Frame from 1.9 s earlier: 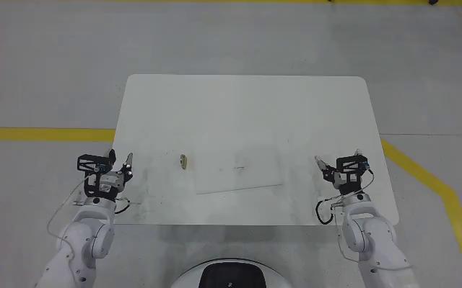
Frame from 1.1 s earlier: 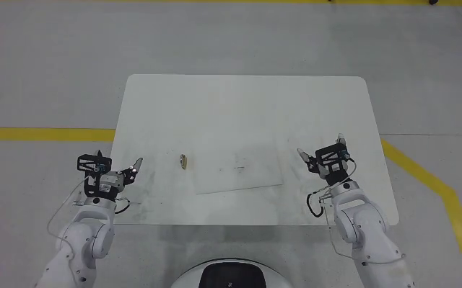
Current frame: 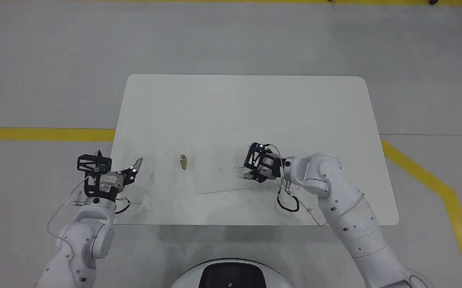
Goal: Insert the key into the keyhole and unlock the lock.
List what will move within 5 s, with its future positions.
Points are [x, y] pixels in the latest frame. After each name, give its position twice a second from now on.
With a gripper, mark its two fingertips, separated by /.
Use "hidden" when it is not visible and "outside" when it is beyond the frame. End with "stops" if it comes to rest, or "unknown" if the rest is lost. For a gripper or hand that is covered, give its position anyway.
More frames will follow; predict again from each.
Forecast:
small silver key: [239, 168] hidden hidden hidden [279, 134] [265, 133] [243, 136] [234, 139] [232, 138] [229, 138] [227, 143]
robot's left gripper: [96, 152]/[144, 159] [96, 152]/[144, 159] [96, 152]/[144, 159] [96, 152]/[144, 159] [92, 152]/[140, 158] [183, 152]/[175, 167] [224, 144]/[219, 148] [227, 138]/[228, 140] [231, 135]/[231, 135] [225, 133]/[226, 133] [220, 137]/[220, 138]
robot's right gripper: [241, 180]/[253, 147] [238, 176]/[242, 159] [236, 165]/[236, 165] [255, 130]/[255, 130] [282, 126]/[282, 125] [271, 130]/[271, 129] [249, 130]/[249, 130] [239, 132]/[239, 132] [236, 132]/[236, 131] [236, 138]/[236, 138] [238, 147]/[234, 143]

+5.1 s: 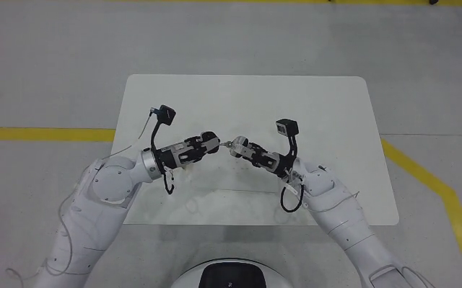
small silver key: [226, 144] [225, 148] [235, 140] [256, 129] [256, 129] [256, 129] [256, 129] [256, 129] [256, 129] [256, 125] [248, 120]
brass padlock: [183, 161] [183, 161] [183, 161] [183, 161] [183, 161] [183, 161] [183, 161] [182, 158] [180, 152] [182, 147] [190, 140]
robot's left gripper: [221, 139]/[221, 139] [221, 143]/[221, 143] [175, 125]/[185, 133] [134, 150]/[162, 167] [163, 153]/[194, 172] [178, 157]/[185, 161] [180, 155]/[186, 158] [179, 155]/[179, 155] [176, 148]/[176, 148] [175, 146]/[175, 146] [191, 128]/[191, 128]
robot's right gripper: [236, 148]/[232, 144] [226, 149]/[226, 148] [243, 137]/[243, 137] [259, 130]/[259, 130] [259, 130]/[259, 130] [259, 130]/[259, 130] [259, 130]/[259, 130] [259, 130]/[259, 130] [259, 130]/[259, 130] [259, 130]/[259, 130] [245, 116]/[245, 116]

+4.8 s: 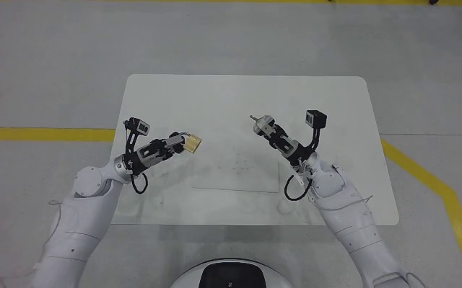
small silver key: [256, 120] [237, 120] [218, 120] [200, 120] [195, 118] [230, 109] [240, 107] [248, 113] [257, 123] [258, 125] [265, 127]
brass padlock: [189, 142] [191, 138] [192, 134] [193, 130] [185, 126] [199, 117] [209, 116] [225, 120] [242, 113] [245, 111] [242, 117]
robot's left gripper: [184, 137]/[184, 136] [201, 128]/[201, 128] [193, 124]/[193, 123] [197, 123]/[197, 122] [190, 119]/[190, 118] [201, 111]/[201, 111] [214, 108]/[214, 108] [226, 115]/[226, 114] [244, 108]/[244, 108] [245, 107]/[245, 107] [241, 113]/[241, 112]
robot's right gripper: [258, 121]/[258, 120] [233, 112]/[233, 112] [216, 114]/[216, 114] [202, 119]/[202, 119] [198, 119]/[198, 119] [232, 111]/[232, 111] [241, 110]/[242, 110] [251, 115]/[252, 114] [257, 129]/[257, 128] [260, 127]/[260, 127] [269, 127]/[269, 127]

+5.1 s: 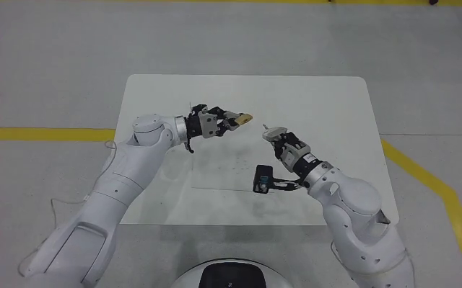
small silver key: [266, 128] [256, 143] [258, 141] [257, 140] [258, 140] [258, 140] [258, 146] [257, 155] [256, 150] [255, 148] [254, 147]
brass padlock: [241, 118] [248, 130] [249, 132] [250, 130] [249, 131] [248, 131] [247, 136] stops
robot's left gripper: [242, 116]/[242, 116] [248, 126]/[248, 126] [250, 129]/[250, 129] [250, 127]/[251, 127] [251, 127]/[251, 126] [252, 128]/[252, 127] [243, 134]/[243, 133] [248, 140]/[248, 140] stops
robot's right gripper: [267, 131]/[267, 131] [256, 144]/[256, 144] [259, 143]/[259, 142] [257, 142]/[257, 142] [260, 140]/[260, 139] [259, 141]/[259, 141] [259, 151]/[259, 150] [257, 158]/[257, 157] [255, 153]/[255, 153] [256, 150]/[256, 149] [257, 148]/[257, 147]

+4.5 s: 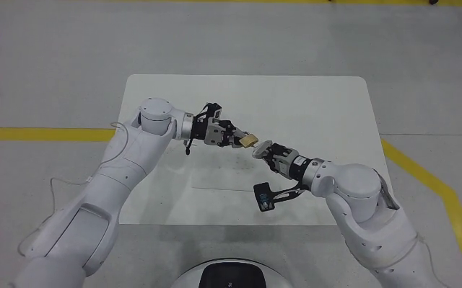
small silver key: [255, 148] [254, 147] [254, 146] [254, 143] [254, 134] [255, 125] [253, 133] [253, 148] [253, 146] [250, 133] [247, 120]
brass padlock: [247, 139] [247, 139] [247, 139] [247, 137] [247, 129] [246, 121] [243, 127] [244, 140] [244, 138] [240, 127] [237, 115]
robot's left gripper: [249, 138]/[249, 137] [249, 137]/[249, 137] [248, 137]/[249, 137] [250, 139]/[251, 138] [247, 122]/[247, 121] [247, 119]/[247, 119] [245, 123]/[245, 123] [245, 138]/[245, 137] [248, 144]/[249, 143] [241, 120]/[241, 119] [237, 112]/[238, 111]
robot's right gripper: [256, 150]/[256, 149] [257, 148]/[257, 147] [255, 147]/[255, 146] [255, 144]/[255, 143] [282, 147]/[287, 110] [260, 159]/[277, 115] [255, 161]/[255, 159] [259, 165]/[259, 165] [255, 165]/[254, 164] [257, 150]/[257, 141] [263, 159]/[276, 105]

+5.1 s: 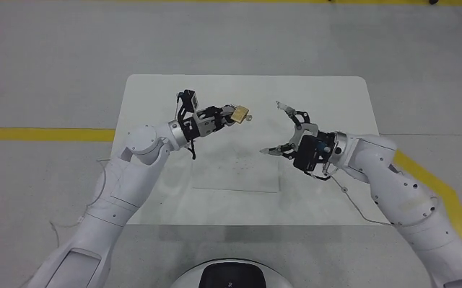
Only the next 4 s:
small silver key: [247, 117] [248, 117] [249, 116] [250, 117] [254, 114] [247, 124] [238, 161] [235, 166] [235, 166]
brass padlock: [237, 113] [238, 112] [239, 112] [240, 112] [243, 110] [237, 119] [233, 151] [232, 156] [232, 156]
robot's left gripper: [237, 109]/[237, 108] [239, 106]/[239, 106] [239, 108]/[239, 107] [240, 109]/[240, 108] [238, 107]/[238, 106] [233, 112]/[233, 112] [230, 150]/[231, 150] [211, 142]/[234, 133] [158, 117]/[163, 101]
robot's right gripper: [261, 153]/[279, 100] [251, 127]/[255, 111] [249, 119]/[252, 109] [252, 118]/[252, 117] [254, 117]/[254, 117] [274, 115]/[281, 90] [311, 115]/[332, 66] [311, 115]/[332, 66] [341, 88]/[370, 57]

